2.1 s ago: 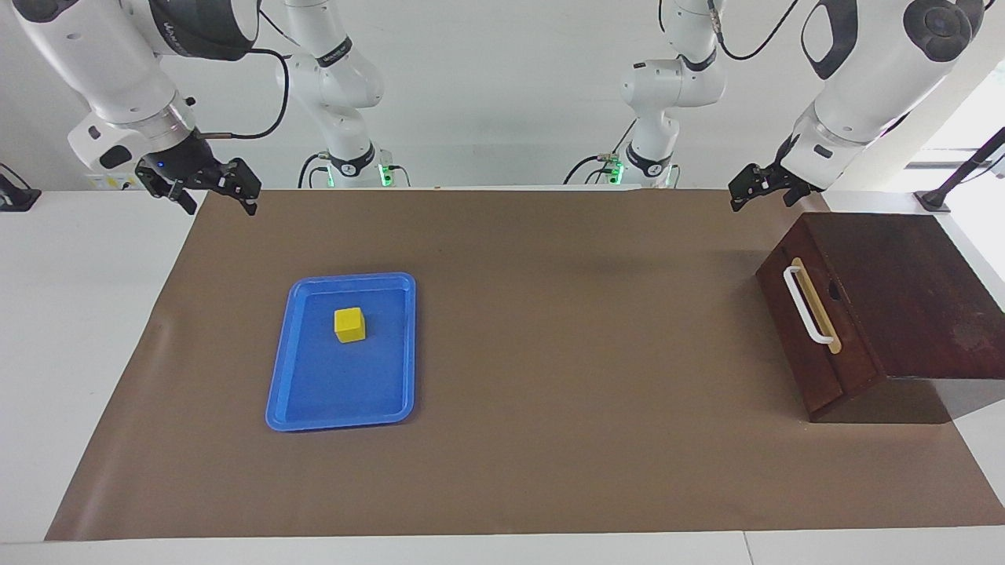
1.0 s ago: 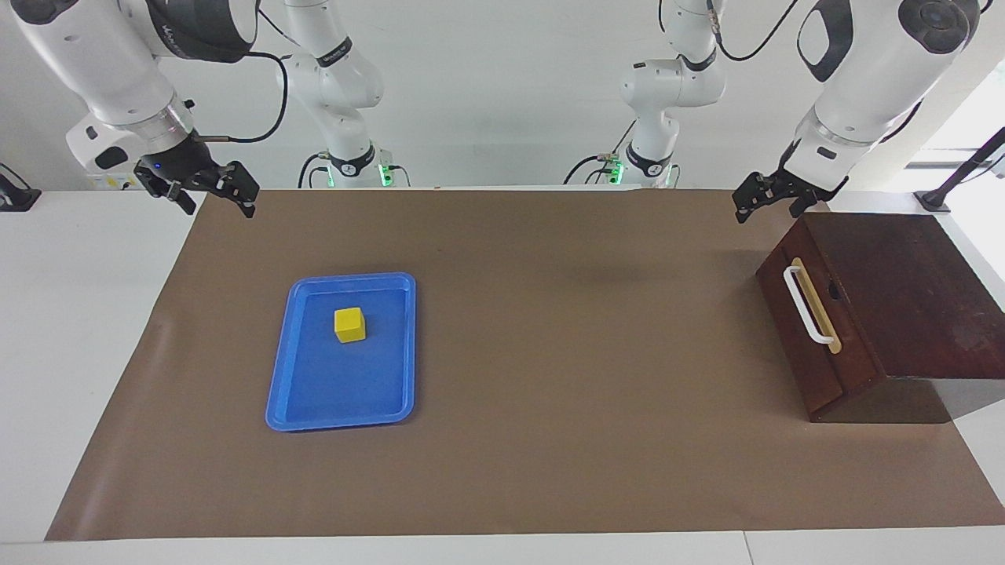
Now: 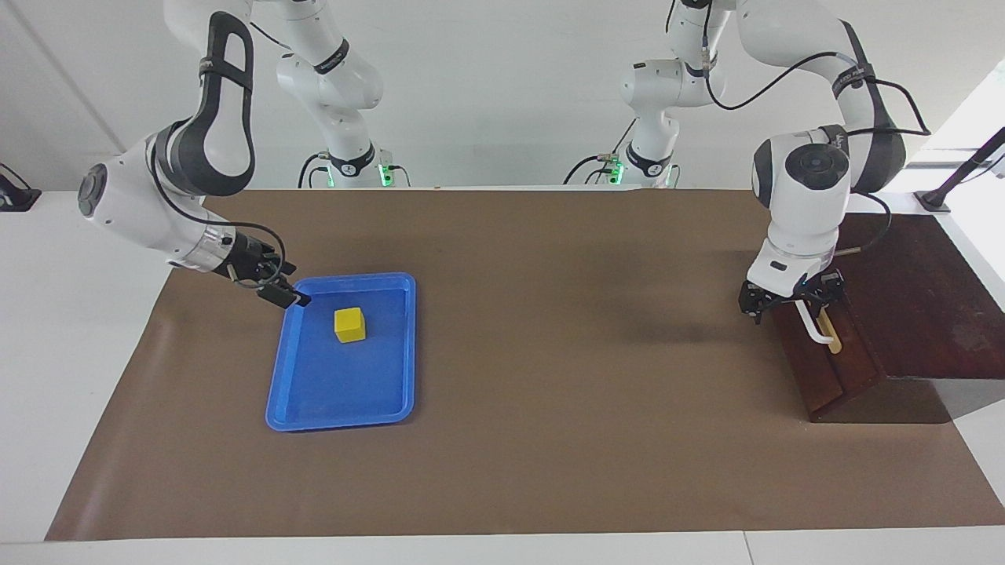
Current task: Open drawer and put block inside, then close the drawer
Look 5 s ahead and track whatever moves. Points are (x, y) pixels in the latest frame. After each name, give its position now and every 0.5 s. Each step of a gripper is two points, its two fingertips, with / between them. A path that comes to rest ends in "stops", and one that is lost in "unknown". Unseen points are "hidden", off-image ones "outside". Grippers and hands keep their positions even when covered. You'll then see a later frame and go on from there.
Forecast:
yellow block: (350, 325) (351, 324) (352, 323) (352, 323) (352, 323) (352, 323) (352, 325) (361, 325) (426, 317) (516, 306) (521, 304)
wooden drawer with white handle: (875, 309) (875, 309) (850, 309) (814, 309) (795, 309) stops
robot's left gripper: (763, 325)/(815, 318) (763, 326)/(814, 320) (743, 332)/(793, 324) (671, 329)/(718, 321) (664, 309)/(712, 297) (643, 300)/(671, 270) (622, 297)/(630, 259) (609, 294)/(609, 255) (600, 298)/(596, 259) (558, 311)/(549, 273) (537, 323)/(529, 286)
robot's right gripper: (311, 282)/(319, 315) (330, 300)/(335, 335) (327, 305)/(330, 341) (337, 310)/(343, 345) (339, 310)/(347, 344) (339, 311)/(347, 342) (344, 317)/(349, 337) (348, 317)/(352, 339) (439, 306)/(441, 331) (508, 295)/(513, 319) (512, 294)/(516, 317)

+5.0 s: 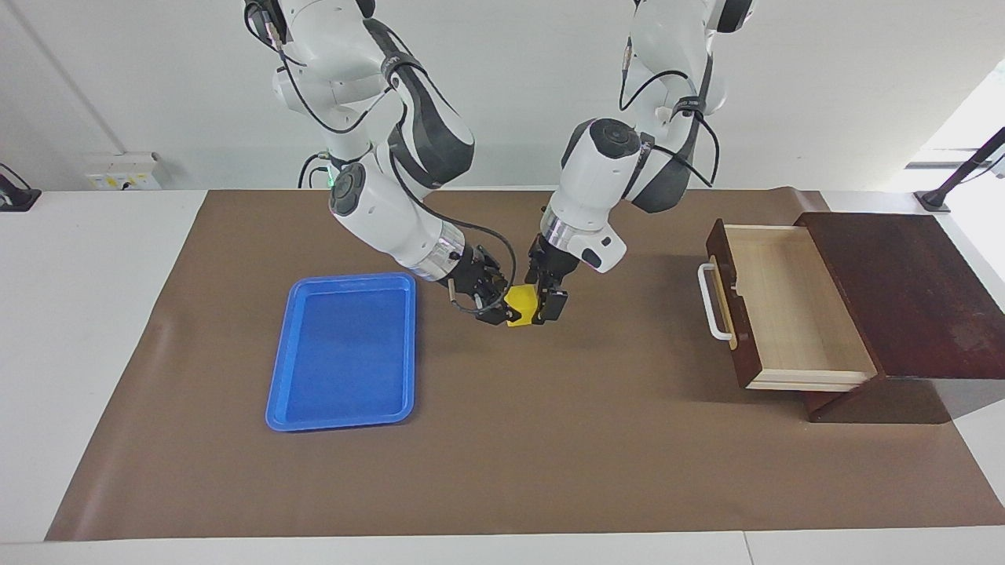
yellow block: (521, 304) (520, 304) (524, 304) (569, 299) (675, 287) (750, 293) (773, 295) (771, 295) (784, 295) hidden hidden
wooden drawer with white handle: (795, 309) (795, 309) (795, 309) (795, 309) (795, 309) (795, 309) (795, 309) (795, 309) (809, 309) (847, 309) (869, 309)
robot's left gripper: (538, 323)/(530, 286) (530, 323)/(523, 301) (530, 322)/(523, 300) (579, 318)/(572, 294) (770, 293)/(754, 268) (794, 305)/(784, 282) (790, 311)/(775, 279) (720, 305)/(710, 264) (741, 317)/(729, 278) (798, 312)/(784, 273) (813, 309)/(808, 271)
robot's right gripper: (512, 294)/(516, 317) (512, 293)/(516, 316) (510, 290)/(515, 317) (495, 280)/(500, 320) (387, 262)/(410, 292) (282, 254)/(332, 260) (223, 219)/(279, 220) (216, 209)/(271, 211) stops

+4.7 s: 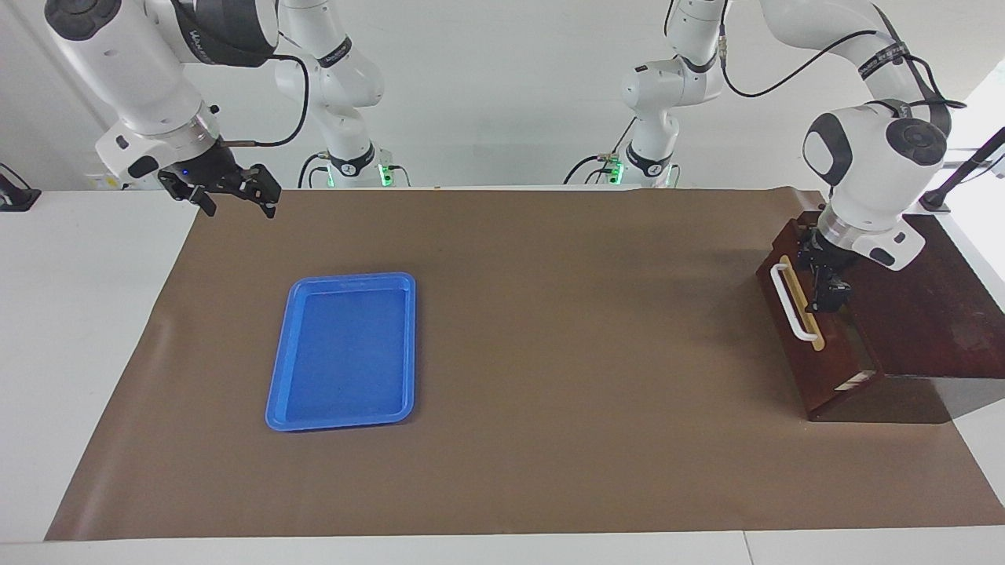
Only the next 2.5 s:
robot's left gripper: (821, 307)/(810, 269) (792, 311)/(791, 273) (756, 253)/(793, 230) (741, 237)/(788, 226) (738, 227)/(786, 221) (735, 226)/(783, 221)

